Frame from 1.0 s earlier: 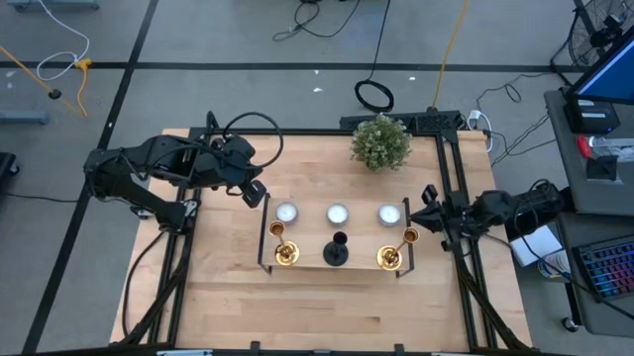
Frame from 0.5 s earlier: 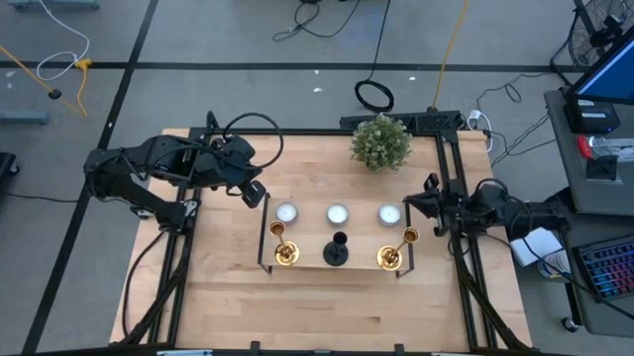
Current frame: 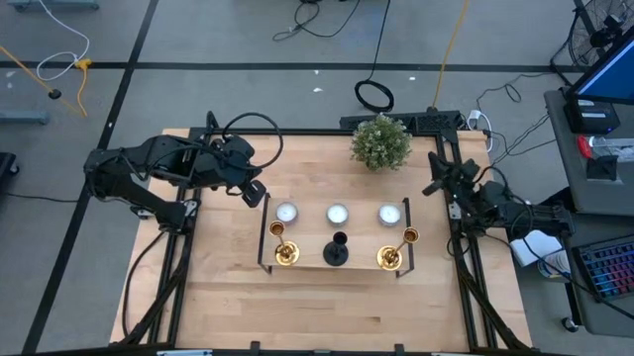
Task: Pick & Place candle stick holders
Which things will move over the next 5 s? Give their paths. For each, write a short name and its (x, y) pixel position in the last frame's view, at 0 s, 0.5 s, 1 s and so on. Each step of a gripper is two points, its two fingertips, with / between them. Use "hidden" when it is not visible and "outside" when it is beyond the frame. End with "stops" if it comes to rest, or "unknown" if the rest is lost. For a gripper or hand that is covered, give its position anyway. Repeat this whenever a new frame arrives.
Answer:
robot's left gripper: (261, 170)/(261, 170) (261, 170)/(261, 170) (261, 172)/(261, 172) (262, 172)/(262, 172) (244, 224)/(244, 224) (217, 222)/(217, 222) (225, 211)/(225, 211) (240, 218)/(240, 218) (246, 213)/(246, 213) (248, 210)/(248, 210) (250, 202)/(250, 204)
robot's right gripper: (430, 152)/(430, 152) (424, 163)/(424, 163) (421, 168)/(421, 168) stops

